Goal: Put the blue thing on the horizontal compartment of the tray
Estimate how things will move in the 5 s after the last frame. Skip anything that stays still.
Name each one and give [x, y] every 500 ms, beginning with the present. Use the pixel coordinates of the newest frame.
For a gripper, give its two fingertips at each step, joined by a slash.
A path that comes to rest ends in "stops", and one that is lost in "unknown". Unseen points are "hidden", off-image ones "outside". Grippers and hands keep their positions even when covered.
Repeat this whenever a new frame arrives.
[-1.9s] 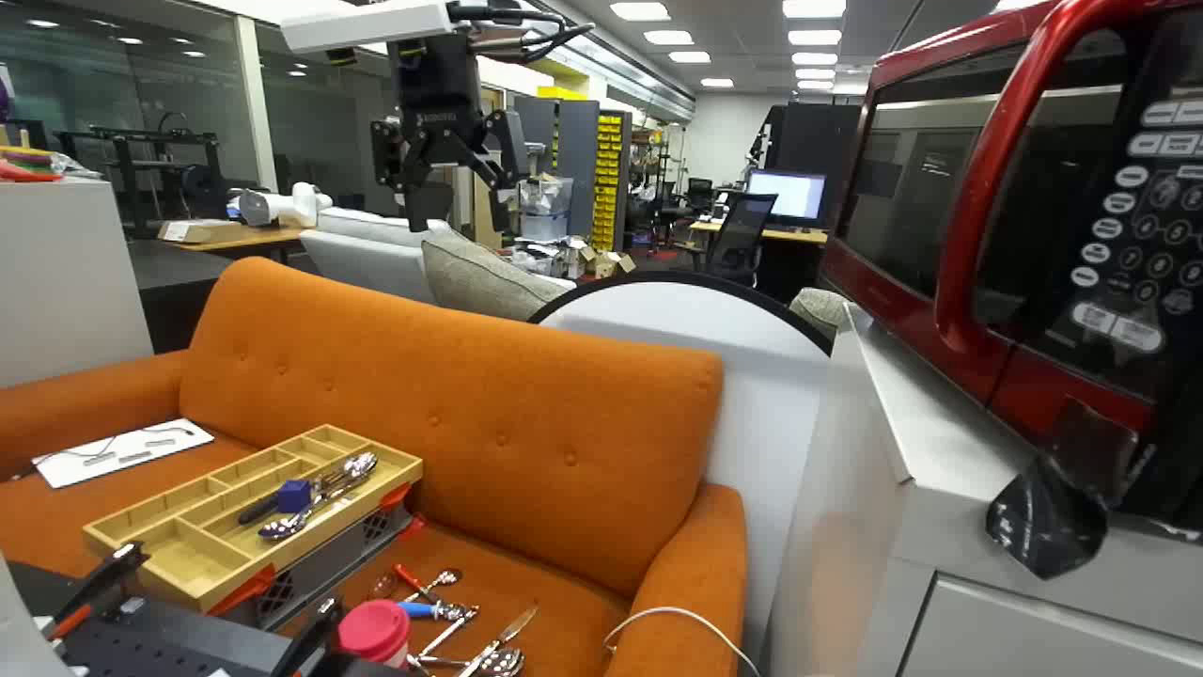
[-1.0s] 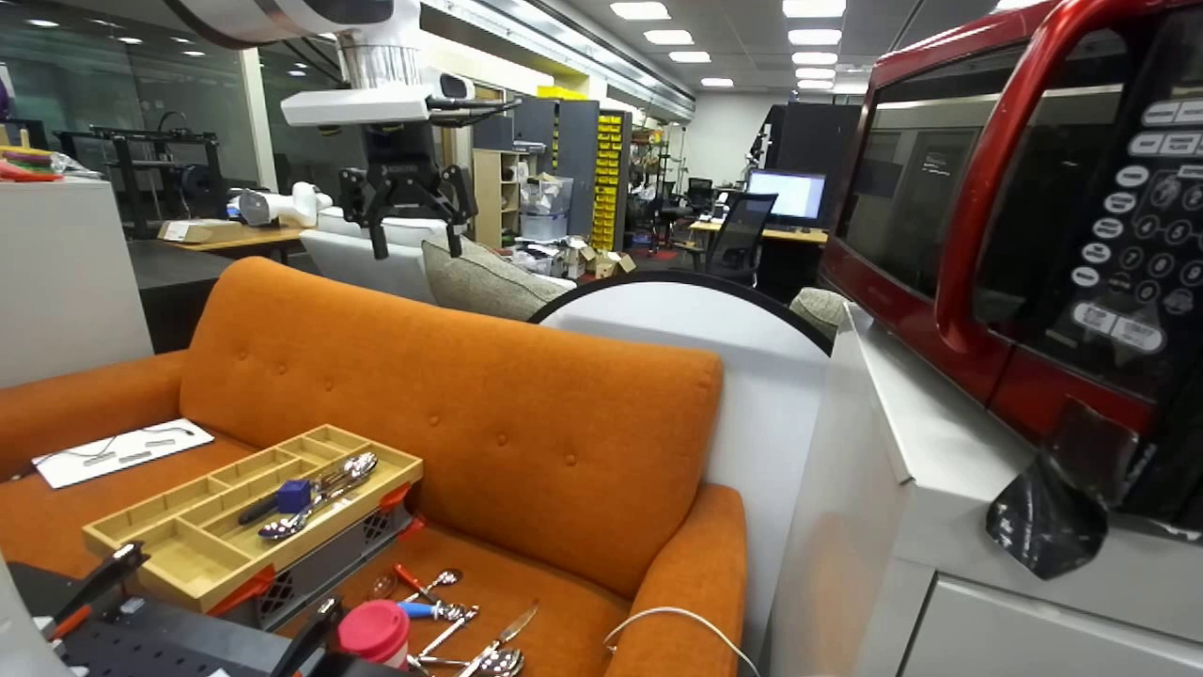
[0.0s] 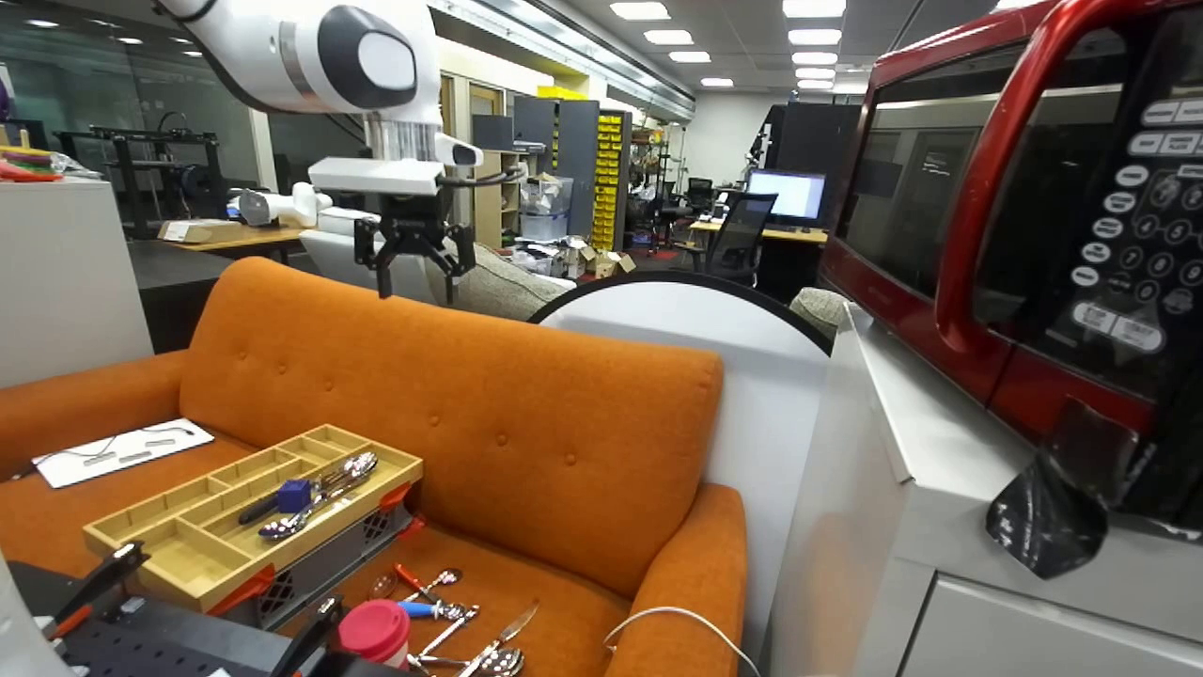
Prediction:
gripper: [453, 302]/[391, 298] [445, 383]/[388, 377] [448, 379]/[392, 373] [433, 448]/[381, 434] [440, 500]/[394, 485] [437, 504]/[392, 487] [431, 554]/[394, 532] [434, 561]/[399, 538] [435, 583]/[407, 555] [431, 599]/[413, 566] [431, 600]/[413, 566]

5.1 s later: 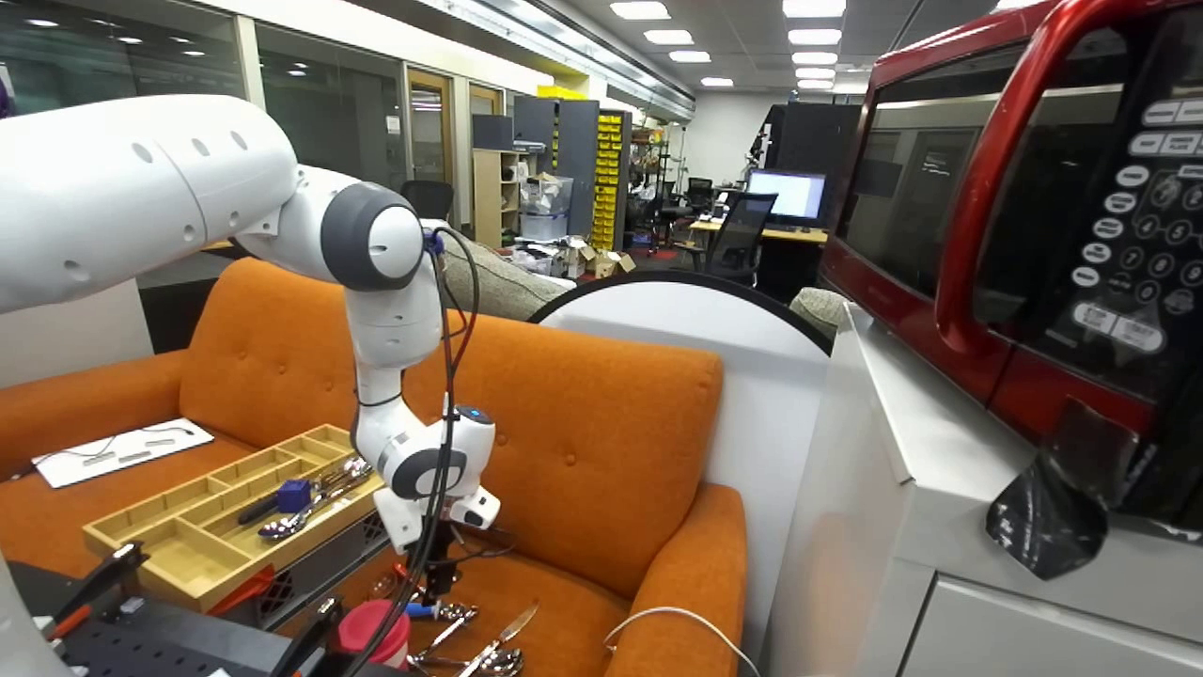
blue-handled metal scoop: [430, 609] [430, 609] [430, 609] [430, 609] [430, 609] [430, 609] [425, 584] [416, 545] [372, 503] [314, 508] [278, 516]
gripper: [429, 601]/[412, 568] [423, 615]/[413, 578] [419, 626]/[415, 586] [419, 632]/[418, 593] [417, 630]/[418, 606] [418, 625]/[419, 614] [430, 598]/[430, 588] [431, 562]/[428, 552] [378, 500]/[370, 492] [314, 510]/[304, 504] [301, 524]/[289, 519]

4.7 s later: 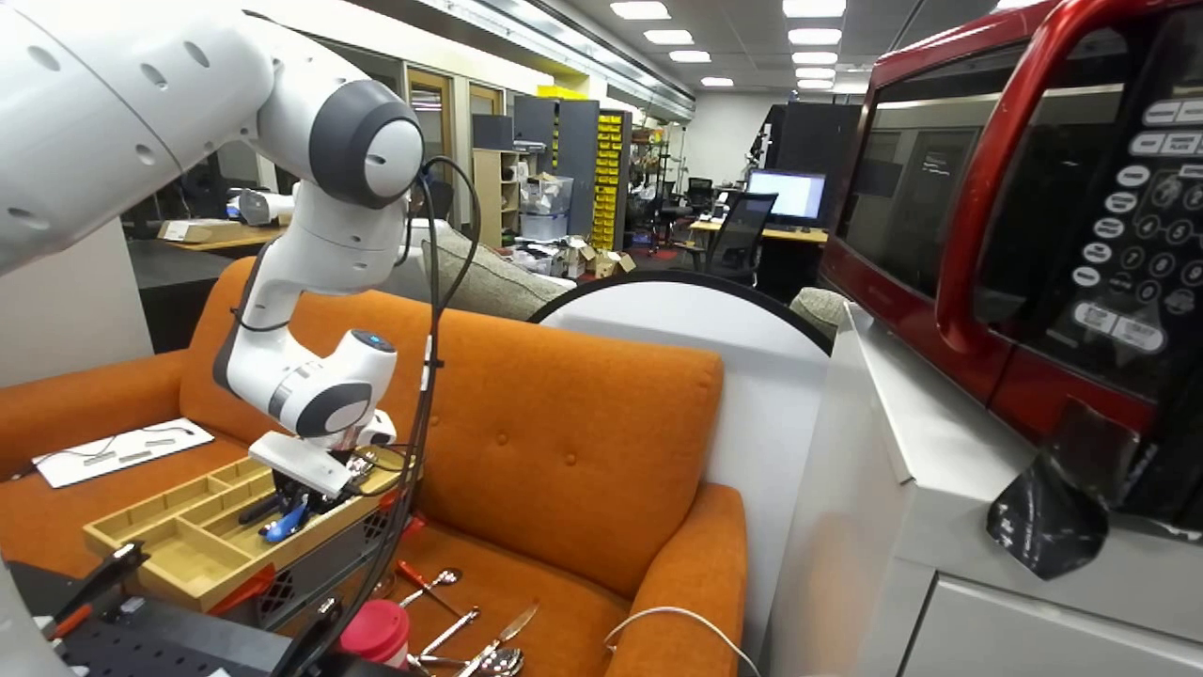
blue-handled metal scoop: [295, 515] [269, 516] [243, 517] [219, 519] [204, 527] [196, 537] [189, 548] [185, 556] stops
gripper: [303, 520]/[291, 515] [301, 523]/[289, 519] [278, 523]/[264, 519] [219, 523]/[202, 522] [223, 529]/[207, 533] [196, 550]/[181, 554] [202, 559]/[177, 565] [204, 535]/[172, 540] [208, 505]/[176, 507] [284, 483]/[253, 481] [344, 488]/[315, 483]

